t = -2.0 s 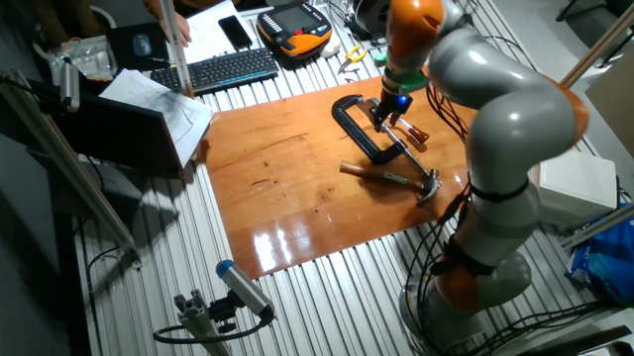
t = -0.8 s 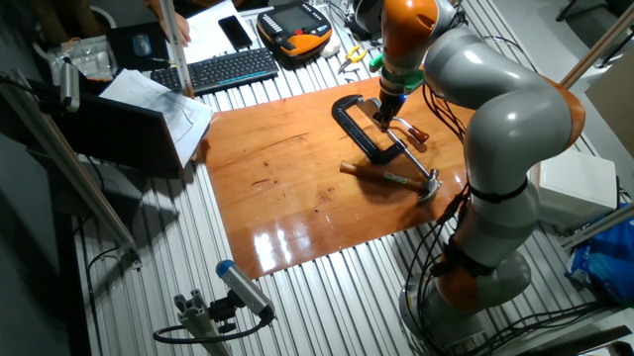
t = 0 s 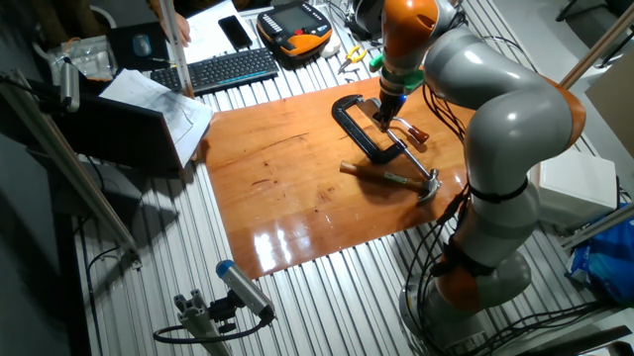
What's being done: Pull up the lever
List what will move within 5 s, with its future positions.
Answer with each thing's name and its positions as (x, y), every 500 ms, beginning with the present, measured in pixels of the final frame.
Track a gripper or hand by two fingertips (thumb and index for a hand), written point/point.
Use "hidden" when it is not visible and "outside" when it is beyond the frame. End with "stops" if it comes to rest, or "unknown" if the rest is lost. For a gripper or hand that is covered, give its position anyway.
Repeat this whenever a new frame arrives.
gripper: (383, 129)/(383, 129) (383, 129)/(383, 129) (383, 129)/(383, 129) (383, 129)/(383, 129) (381, 119)/(381, 119) (375, 120)/(375, 120) (376, 118)/(376, 118) (385, 117)/(385, 117) (400, 123)/(400, 123) (414, 120)/(414, 120) (414, 119)/(414, 119)

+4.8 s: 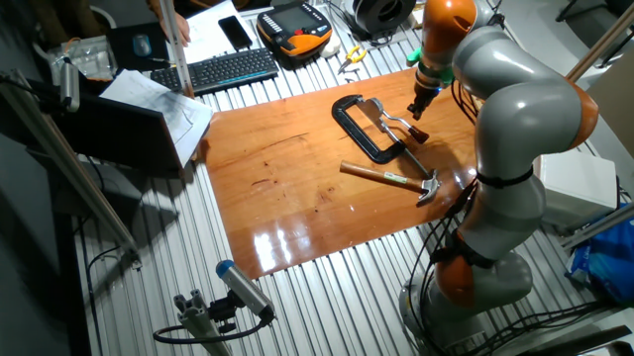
gripper: (415, 119)/(415, 119) (413, 118)/(413, 118) (413, 118)/(413, 118) (414, 115)/(416, 114) (414, 119)/(421, 113) (415, 128)/(424, 120) (409, 135)/(421, 124) (408, 139)/(420, 129) (409, 142)/(420, 132) (410, 141)/(417, 135) (410, 139)/(415, 134)

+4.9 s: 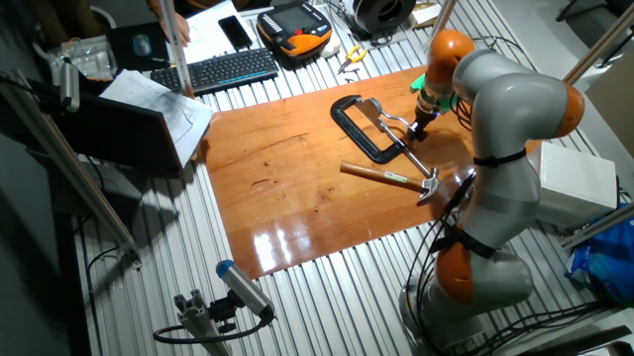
metal lever with wooden handle: (392, 119) (391, 117) (389, 115) (387, 112) (384, 110) (381, 109) stops
gripper: (410, 140)/(416, 135) (409, 135)/(415, 130) (407, 131)/(413, 126) (406, 125)/(412, 120) (402, 120)/(409, 115) (399, 116)/(405, 111) stops

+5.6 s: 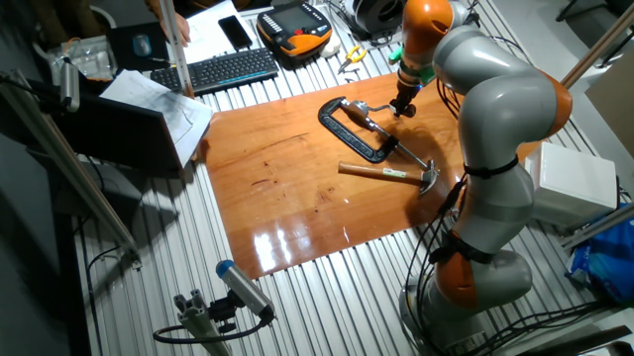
gripper: (395, 115)/(402, 110) (389, 110)/(395, 104) (379, 100)/(385, 95) (375, 90)/(375, 90) (375, 89)/(379, 86) (381, 89)/(391, 81) (385, 94)/(398, 83) (388, 97)/(401, 86) (396, 101)/(408, 90) stops

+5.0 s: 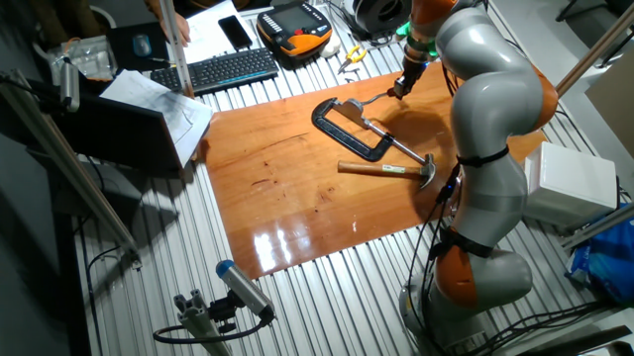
metal lever with wooden handle: (371, 102) (368, 101) (364, 100) (358, 100) (353, 100) (352, 100) (352, 100) (352, 100) (352, 101) (348, 100) (344, 100)
gripper: (398, 99)/(406, 93) (394, 95)/(402, 89) (387, 90)/(395, 84) (378, 87)/(387, 81) (371, 87)/(380, 81) (369, 86)/(378, 80) (369, 86)/(378, 80) (369, 86)/(377, 80) (369, 86)/(377, 80) (365, 84)/(373, 78) (350, 80)/(359, 74)

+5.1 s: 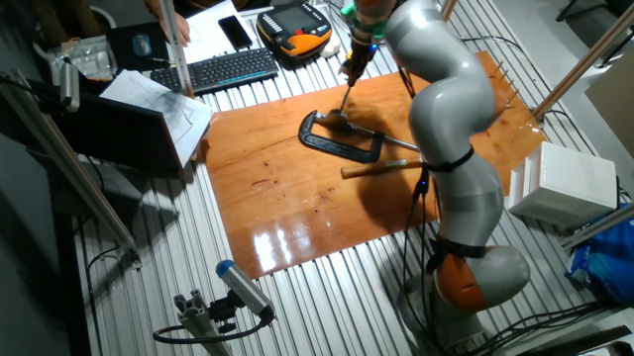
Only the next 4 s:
human hand: (182, 43)/(189, 43) (182, 43)/(189, 43) (182, 43)/(189, 43) (182, 43)/(189, 43) (182, 43)/(189, 43) (192, 44)/(202, 46) (211, 49)/(227, 53) (225, 54)/(240, 58) (238, 58)/(254, 62)
gripper: (349, 80)/(358, 74) (340, 79)/(349, 73) (339, 79)/(349, 72) (338, 79)/(354, 69) (354, 78)/(368, 69) (368, 80)/(374, 76) stops

